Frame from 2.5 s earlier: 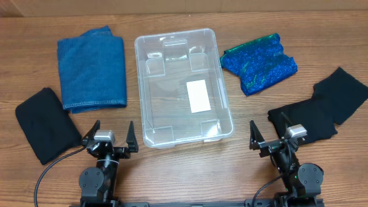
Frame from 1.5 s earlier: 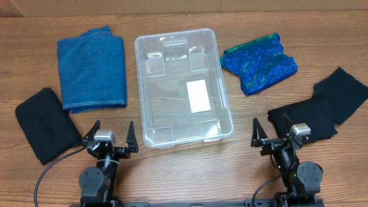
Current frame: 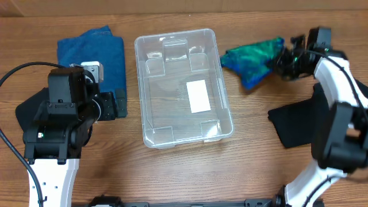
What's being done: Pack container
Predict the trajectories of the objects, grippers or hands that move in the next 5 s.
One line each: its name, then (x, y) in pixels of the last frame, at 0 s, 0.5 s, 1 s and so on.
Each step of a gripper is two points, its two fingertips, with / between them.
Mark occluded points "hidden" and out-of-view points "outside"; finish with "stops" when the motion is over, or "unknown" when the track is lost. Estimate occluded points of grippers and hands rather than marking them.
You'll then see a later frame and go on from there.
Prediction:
blue-green sequin cloth: (254, 61) (177, 82) (182, 85) stops
folded black cloth: (302, 122) (302, 122) (302, 122) (302, 122) (302, 122) (302, 122) (294, 118) (235, 63) (213, 85) (191, 107) (182, 116)
robot's right gripper: (268, 61)/(268, 61) (185, 78)/(186, 78) (199, 54)/(226, 39) (237, 119)/(247, 119) (296, 90)/(319, 108) (315, 126)/(321, 151) (298, 128)/(299, 129) (229, 74)/(230, 73) (194, 121)/(194, 119) (246, 57)/(281, 53) (347, 96)/(361, 120)

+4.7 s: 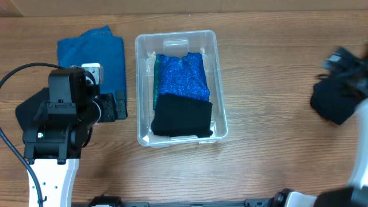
folded black cloth: (339, 95) (339, 95) (325, 79) (261, 95) (196, 111) (175, 116) stops
folded black cloth: (48, 125) (48, 125) (48, 125) (48, 125) (48, 125) (48, 125) (48, 125) (48, 125) (48, 112) (99, 74) (187, 56)
robot's left gripper: (88, 100)/(123, 96) (88, 100)/(123, 97) (88, 100)/(123, 97) (88, 100)/(123, 97) (88, 100)/(123, 97) (88, 102)/(123, 98) (19, 132)/(47, 106) (26, 153)/(37, 127) (48, 128)/(48, 127) (93, 61)/(94, 61) (187, 57)/(188, 56)
robot's right gripper: (334, 61)/(360, 81) (336, 101)/(349, 124) (327, 79)/(328, 80) (198, 93)/(199, 92) (187, 116)/(187, 115) (204, 81)/(224, 59) (284, 57)/(314, 67) (280, 58)/(309, 68) stops

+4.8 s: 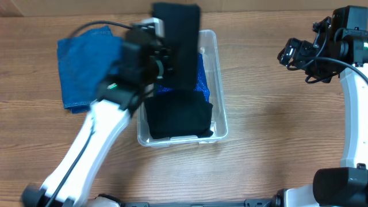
folded black cloth: (177, 46) (192, 64) (191, 69) (191, 69) (191, 69) (191, 69) (191, 69) (191, 69) hidden hidden (191, 69)
folded blue jeans: (92, 70) (92, 70) (92, 70) (92, 70) (92, 70) (92, 70) (104, 71) (118, 59) (190, 67) (187, 78) (181, 86)
robot's left gripper: (174, 48)/(175, 48) (190, 66)/(191, 66) (170, 44)/(184, 42) (195, 80)/(195, 80) (103, 48)/(138, 43) (40, 88)/(60, 72) (85, 74)/(89, 70) (77, 47)/(78, 46) (192, 54)/(194, 54) (147, 72)/(172, 65) (187, 47)/(187, 47)

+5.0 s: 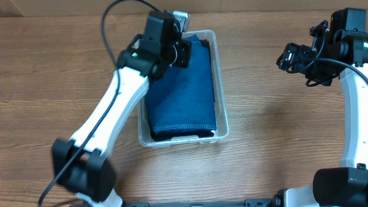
robot's left gripper: (187, 47)/(187, 47) (182, 66)/(184, 66) (164, 74)/(166, 74) (89, 47)/(125, 39) (59, 107)/(97, 94) (69, 165)/(105, 154) (69, 165)/(105, 154) (69, 165)/(105, 154) (97, 122)/(127, 121) stops
robot's right gripper: (279, 65)/(308, 73) (279, 65)/(308, 73) (279, 65)/(308, 73) (255, 44)/(286, 42) (266, 72)/(302, 70) (263, 139)/(295, 138) (253, 120)/(283, 114) stops

